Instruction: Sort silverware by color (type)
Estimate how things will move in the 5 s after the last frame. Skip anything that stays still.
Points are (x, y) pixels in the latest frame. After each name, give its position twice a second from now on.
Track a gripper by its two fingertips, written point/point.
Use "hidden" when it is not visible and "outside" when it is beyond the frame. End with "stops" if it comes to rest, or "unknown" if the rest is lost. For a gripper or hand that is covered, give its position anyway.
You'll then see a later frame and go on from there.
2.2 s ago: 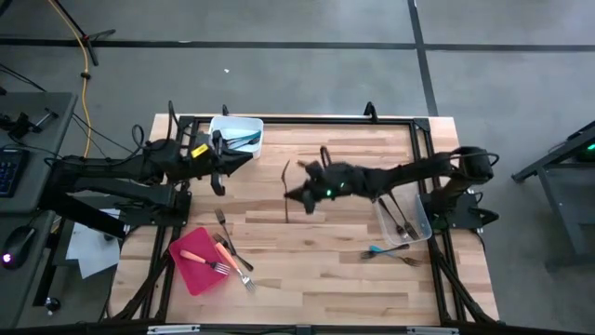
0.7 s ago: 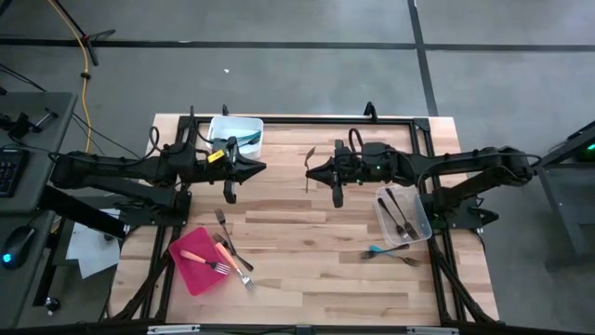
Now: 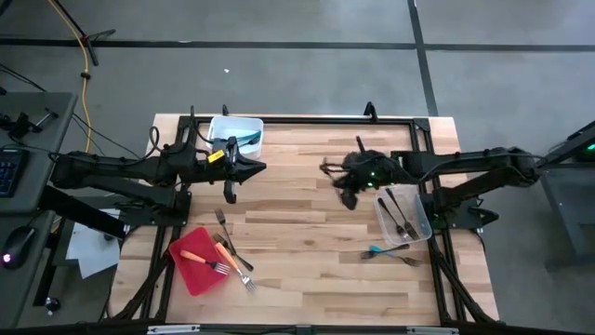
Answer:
dark metal fork: (333, 177) (388, 193) (394, 209) (397, 216) stops
robot's right gripper: (334, 185)/(334, 185) (396, 197)/(396, 197) (403, 215)/(403, 215) (401, 215)/(401, 215) (403, 220)/(403, 220) (402, 220)/(404, 220) (400, 221)/(407, 214) (337, 209)/(342, 203) (301, 189)/(302, 177) (300, 185)/(301, 173) (300, 171)/(301, 170)

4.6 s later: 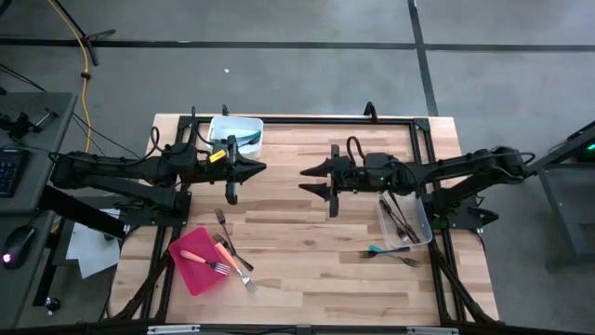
robot's left gripper: (267, 166)/(267, 166) (267, 166)/(267, 166) (267, 166)/(267, 166) (267, 166)/(267, 166) (267, 163)/(267, 169) (267, 161)/(267, 171) (266, 161)/(267, 171) (253, 187)/(257, 191) (218, 213)/(226, 215) (216, 218)/(224, 219) (216, 222)/(225, 221)
robot's right gripper: (300, 184)/(301, 174) (300, 171)/(300, 170) (300, 172)/(300, 172) stops

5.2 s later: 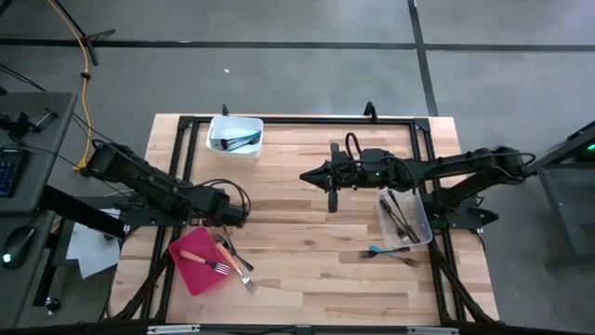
dark metal fork: (226, 231) (229, 223) (232, 216) (232, 214) (232, 215) (232, 214) (240, 210) (258, 183) (256, 165) (264, 165) (279, 169)
robot's left gripper: (218, 222)/(227, 222) (221, 222)/(229, 221) (229, 208)/(238, 208) (225, 209)/(233, 209) (224, 211)/(232, 210) (229, 209)/(229, 209) (241, 205)/(241, 205) (271, 177)/(271, 177) (254, 157)/(254, 157) (256, 159)/(256, 159) (281, 166)/(281, 166)
robot's right gripper: (301, 177)/(301, 177) (301, 176)/(301, 176) (301, 173)/(301, 173) (301, 174)/(301, 174) (301, 174)/(301, 174) (301, 174)/(301, 174) (302, 174)/(302, 174) (326, 167)/(326, 167) (315, 169)/(315, 169) (315, 168)/(315, 168) (297, 176)/(297, 176)

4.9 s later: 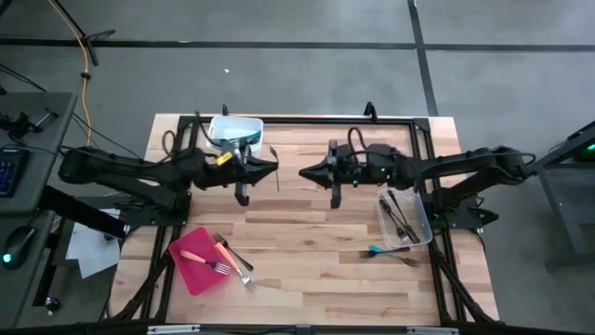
dark metal fork: (276, 167) (289, 174) (294, 178) (295, 178) (295, 178) (295, 178) (314, 170) (327, 165) (332, 162) stops
robot's left gripper: (278, 165)/(278, 165) (291, 172)/(291, 172) (296, 176)/(296, 176) (297, 174)/(297, 174) (297, 174)/(297, 175) (296, 172)/(296, 177) (269, 170)/(269, 177) (260, 162)/(259, 171) stops
robot's right gripper: (300, 173)/(300, 173) (292, 185)/(293, 177) (292, 185)/(293, 177) (292, 181)/(292, 181) (291, 182)/(291, 182) (292, 182)/(292, 182) (310, 174)/(310, 174) (328, 165)/(328, 165) stops

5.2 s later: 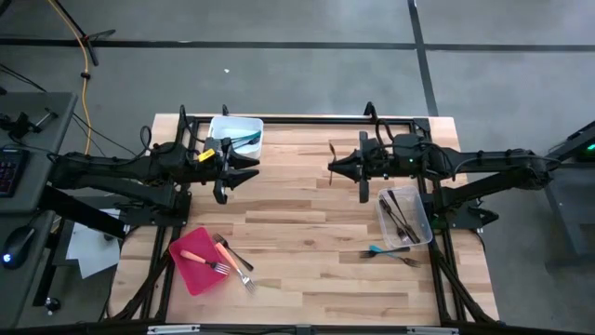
dark metal fork: (332, 164) (336, 170) (390, 206) (398, 211) (399, 214) (396, 216) stops
robot's right gripper: (329, 166)/(329, 166) (334, 175)/(334, 175) (384, 214)/(384, 214) (410, 213)/(410, 213) (408, 217)/(408, 217) (405, 214)/(405, 214) (402, 214)/(402, 214) (401, 215)/(403, 214) (396, 224)/(405, 218) (338, 204)/(341, 195) (330, 180)/(333, 168)

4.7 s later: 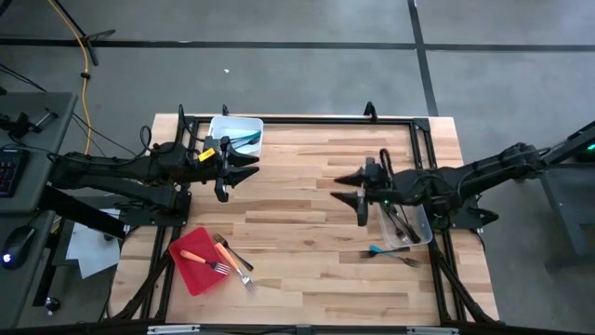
robot's left gripper: (260, 159)/(260, 167) (260, 159)/(260, 168) (259, 159)/(260, 169) (259, 159)/(260, 169) (259, 159)/(260, 169) (259, 159)/(260, 169) (259, 159)/(260, 169) (259, 159)/(260, 169) (259, 158)/(260, 167) (261, 160)/(262, 169) (260, 228)/(258, 237)

